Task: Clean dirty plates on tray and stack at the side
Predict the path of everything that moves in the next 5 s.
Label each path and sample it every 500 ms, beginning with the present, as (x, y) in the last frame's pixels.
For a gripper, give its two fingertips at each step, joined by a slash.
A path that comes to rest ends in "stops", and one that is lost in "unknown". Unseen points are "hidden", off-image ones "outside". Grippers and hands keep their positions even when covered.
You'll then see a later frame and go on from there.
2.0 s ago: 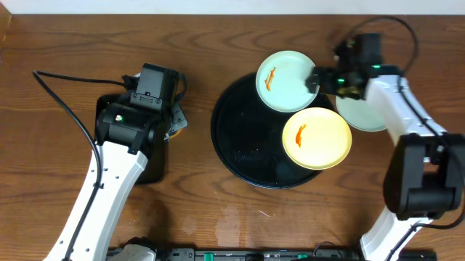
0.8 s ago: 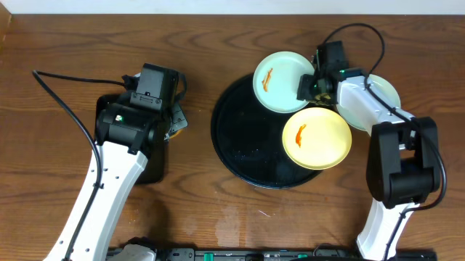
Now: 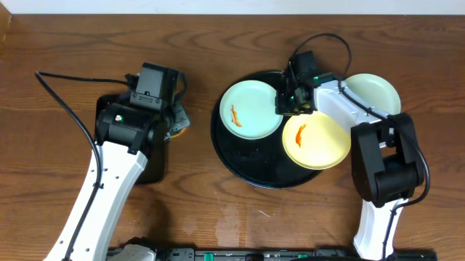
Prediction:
pale green plate: (251, 109) (251, 114) (251, 117) (251, 117) (251, 117) (250, 117) (250, 117) (248, 117) (248, 117) (269, 92) (285, 96)
yellow plate: (317, 138) (317, 138) (317, 138) (317, 138) (316, 138) (316, 138) (315, 139) (314, 139) (314, 139) (314, 138) (308, 147)
orange and green sponge: (175, 124) (213, 118) (235, 117) (247, 118) (238, 118) (236, 110) (237, 101) (221, 99) (203, 98) (196, 107) (203, 110)
robot's left gripper: (167, 117)/(169, 116) (211, 109)/(212, 109) (234, 111)/(236, 111) (250, 113)/(252, 113) (227, 118)/(228, 118) (222, 95)/(223, 94) (243, 108)/(244, 107) (221, 110)/(223, 109) (191, 86)/(193, 86) (186, 103)/(187, 103) (198, 106)/(200, 106)
robot's right gripper: (281, 109)/(281, 109) (279, 116)/(279, 116) (281, 120)/(281, 120) (281, 121)/(281, 121) (281, 120)/(281, 120) (280, 121)/(280, 121) (280, 120)/(280, 120) (280, 120)/(280, 120) (280, 116)/(280, 116) (302, 79)/(302, 79) (303, 59)/(303, 59)

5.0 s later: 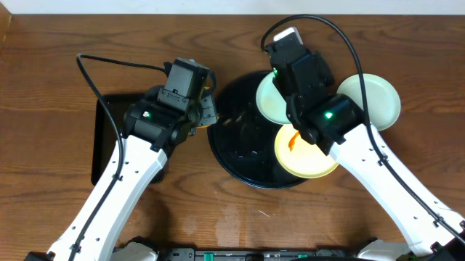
pale green plate: (286, 96) (272, 100) (267, 102) (264, 100) (264, 90) (271, 87) (278, 86) (284, 86) (314, 85) (362, 85) (376, 88)
robot's right gripper: (304, 59)/(304, 59) (309, 76)/(332, 74) (284, 100)/(303, 100) (292, 99)/(292, 99) (298, 75)/(298, 75) (296, 66)/(296, 66) (295, 66)/(295, 66) (295, 75)/(295, 75) (371, 79)/(371, 79) (416, 94)/(416, 94) (404, 107)/(404, 107)

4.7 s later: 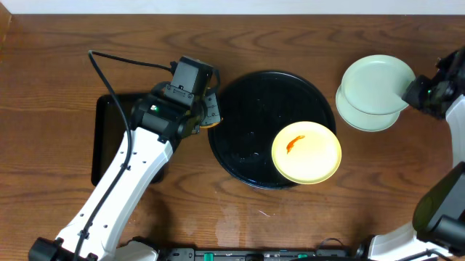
pale green plate: (378, 85) (374, 90) (371, 95) (368, 101) stops
yellow plate: (307, 152) (307, 152) (307, 152) (307, 152) (307, 152) (307, 152) (307, 152) (305, 152) (288, 135) (272, 127) (262, 131)
orange and green sponge: (209, 112) (209, 112) (209, 112) (209, 112) (209, 112) (209, 112) (209, 112) (209, 112) (209, 112) (212, 112) (229, 112)
robot's left gripper: (203, 107)/(205, 107) (203, 107)/(205, 107) (203, 107)/(205, 107) (203, 107)/(205, 107) (203, 107)/(205, 107) (203, 107)/(205, 107) (203, 107)/(205, 107) (203, 107)/(205, 107) (203, 107)/(205, 106) (203, 107)/(205, 106) (227, 102)/(229, 102)
robot's right gripper: (413, 96)/(413, 96) (397, 103)/(410, 112) (376, 118)/(392, 129) (345, 150)/(366, 163) (320, 154)/(346, 172) (319, 162)/(340, 176) (323, 168)/(334, 175) (326, 175)/(328, 176) (318, 150)/(318, 150) (296, 127)/(296, 127) (294, 134)/(294, 134)

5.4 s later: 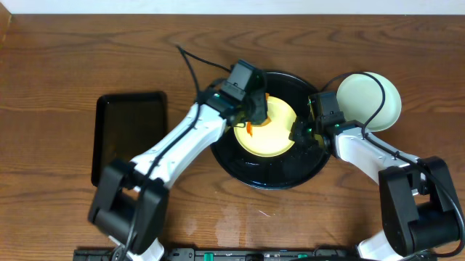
orange and green sponge: (259, 112) (273, 120) (260, 125) (243, 112) (260, 114) (248, 123) (243, 113) (248, 119) (254, 129) (242, 124) (225, 112)
robot's left gripper: (258, 109)/(260, 109) (270, 117)/(271, 117) (254, 122)/(255, 122) (239, 105)/(240, 105) (256, 111)/(258, 110) (238, 121)/(240, 121) (223, 102)/(225, 102) (250, 117)/(251, 116) (253, 131)/(255, 131) (235, 124)/(236, 124) (203, 91)/(204, 91)
robot's right gripper: (296, 132)/(296, 132) (296, 133)/(296, 133) (296, 133)/(296, 133) (296, 133)/(296, 133) (296, 133)/(296, 133) (296, 133)/(296, 133) (296, 133)/(296, 133) (296, 133)/(296, 133) (296, 133)/(296, 133) (296, 133)/(296, 133) (302, 125)/(302, 125)

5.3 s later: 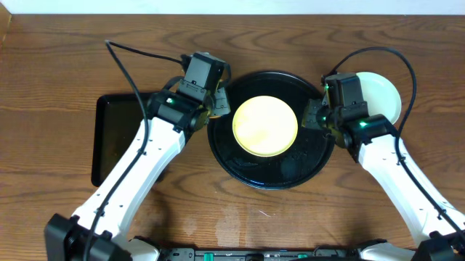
yellow plate: (265, 126) (265, 126) (264, 125) (262, 123) (263, 123) (260, 124) (266, 120) (295, 105) (309, 97) (304, 97) (301, 100)
orange and green sponge: (214, 105) (228, 112) (240, 117) (256, 119) (251, 123) (236, 111) (213, 107) (208, 113) (215, 119) stops
robot's left gripper: (211, 98)/(213, 98) (228, 112)/(230, 112) (234, 111)/(235, 110) (253, 116)/(255, 116) (245, 120)/(246, 120) (228, 111)/(229, 111) (197, 85)/(198, 84) (202, 107)/(204, 107) (211, 113)/(212, 113) (215, 115)/(216, 115) (215, 115)/(216, 115)
robot's right gripper: (311, 110)/(311, 110) (293, 119)/(308, 122) (293, 122)/(293, 122) (292, 122)/(292, 122) (292, 122)/(292, 122) (289, 124)/(289, 124) (296, 121)/(296, 121) (331, 98)/(331, 98) (353, 84)/(353, 84) (324, 82)/(324, 82) (325, 84)/(325, 84)

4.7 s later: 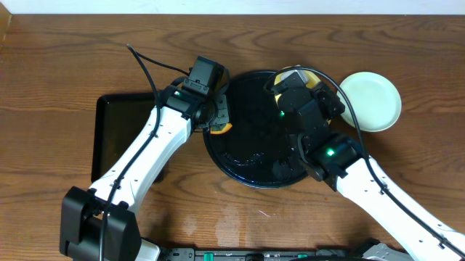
yellow plate: (302, 98) (301, 102) (309, 105) (352, 102) (372, 100) stops
orange and green sponge: (219, 120) (219, 120) (219, 119) (219, 119) (219, 118) (187, 111) (150, 122) (136, 133) stops
robot's left gripper: (215, 115)/(216, 115) (215, 115)/(216, 115) (215, 115)/(216, 115) (215, 113)/(217, 112) (215, 113)/(217, 113) (190, 106)/(192, 105) (137, 118)/(138, 117) (126, 135)/(142, 123) (113, 122)/(133, 103) (105, 120)/(128, 99) (105, 120)/(128, 99)
robot's right gripper: (322, 85)/(322, 85) (329, 80)/(329, 80) (352, 90)/(352, 90) (418, 110)/(418, 110) (393, 99)/(415, 119) (334, 105)/(361, 119) (308, 110)/(337, 118) (307, 115)/(336, 123) (320, 105)/(354, 110) (326, 149)/(364, 147) (323, 157)/(359, 155)

